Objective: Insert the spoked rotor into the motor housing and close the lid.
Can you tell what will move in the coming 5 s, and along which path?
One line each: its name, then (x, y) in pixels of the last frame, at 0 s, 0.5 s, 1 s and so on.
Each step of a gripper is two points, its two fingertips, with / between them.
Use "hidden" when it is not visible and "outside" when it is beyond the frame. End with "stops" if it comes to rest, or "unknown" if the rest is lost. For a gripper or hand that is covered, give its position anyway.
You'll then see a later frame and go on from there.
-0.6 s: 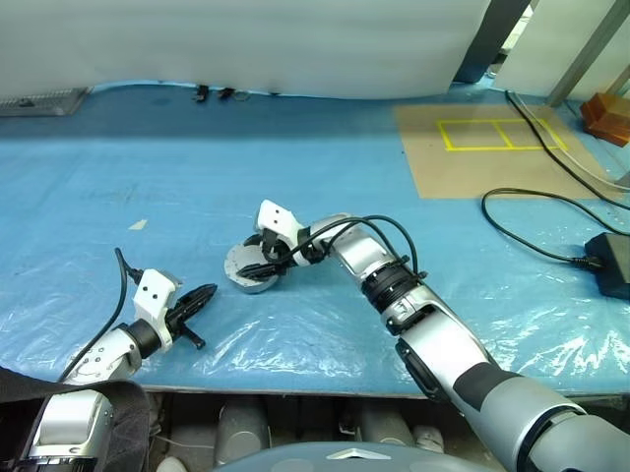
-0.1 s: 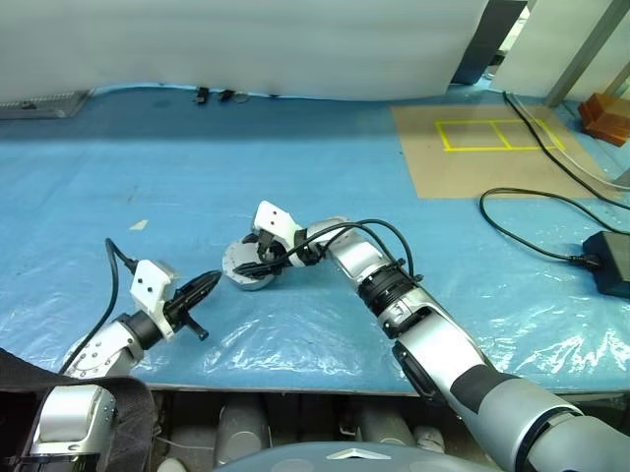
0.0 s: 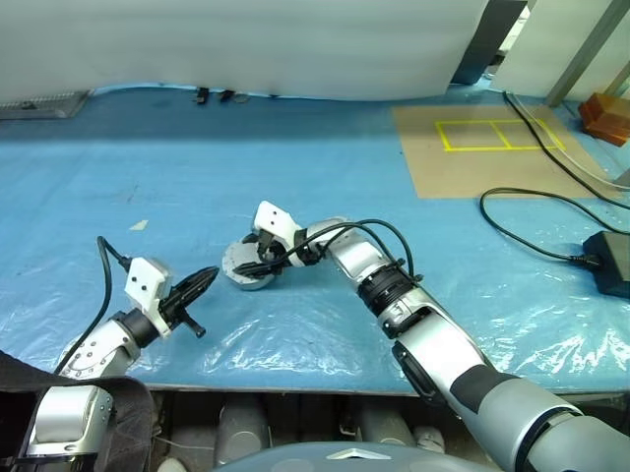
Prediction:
silver motor housing with lid: (248, 265) (246, 262) (245, 260) (248, 261) (250, 261) (250, 261) (250, 261) (248, 260) (247, 260) (245, 237) (244, 210)
left gripper: (217, 266)/(219, 269) (217, 266)/(219, 269) (217, 266)/(219, 269) (231, 257)/(233, 260) (243, 250)/(244, 253) (245, 250)/(246, 253) (246, 250)/(247, 253) (246, 249)/(247, 252) (244, 249)/(245, 252) (222, 240)/(223, 244) (198, 231)/(199, 237)
right gripper: (233, 270)/(241, 241) (231, 268)/(240, 238) (229, 265)/(239, 236) (230, 267)/(239, 237) (233, 268)/(243, 238) (247, 266)/(259, 237) (261, 264)/(276, 237) (260, 264)/(276, 255) (252, 253)/(259, 262) (259, 234)/(263, 243) (263, 209)/(267, 220)

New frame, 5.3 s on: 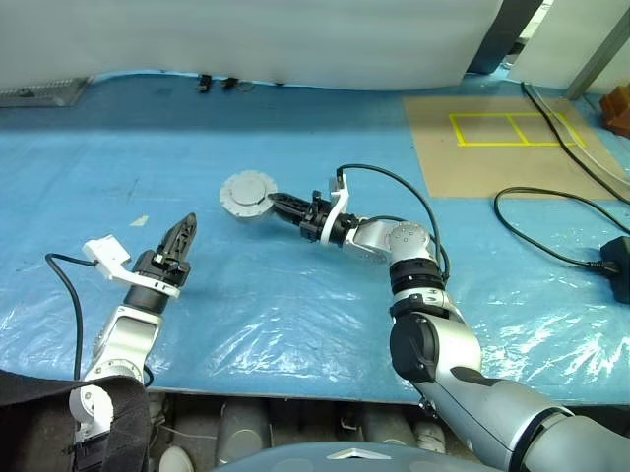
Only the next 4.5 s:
silver motor housing with lid: (248, 195) (235, 189) (224, 191) (220, 201) (216, 211) (199, 216) (172, 219) (145, 222) (136, 229) (126, 237)
left gripper: (193, 213)/(194, 221) (210, 199)/(211, 209) (215, 187)/(216, 203) (213, 190)/(213, 210) (211, 192)/(210, 217) (192, 198)/(192, 222) (162, 204)/(165, 225) (132, 209)/(138, 228) (107, 221)/(122, 248) (72, 244)/(96, 276)
right gripper: (268, 196)/(271, 206) (256, 189)/(262, 202) (248, 190)/(254, 204) (244, 199)/(250, 213) (241, 208)/(247, 221) (241, 206)/(247, 220) (241, 198)/(249, 213) (242, 191)/(250, 206) (240, 192)/(249, 206) (237, 195)/(247, 206)

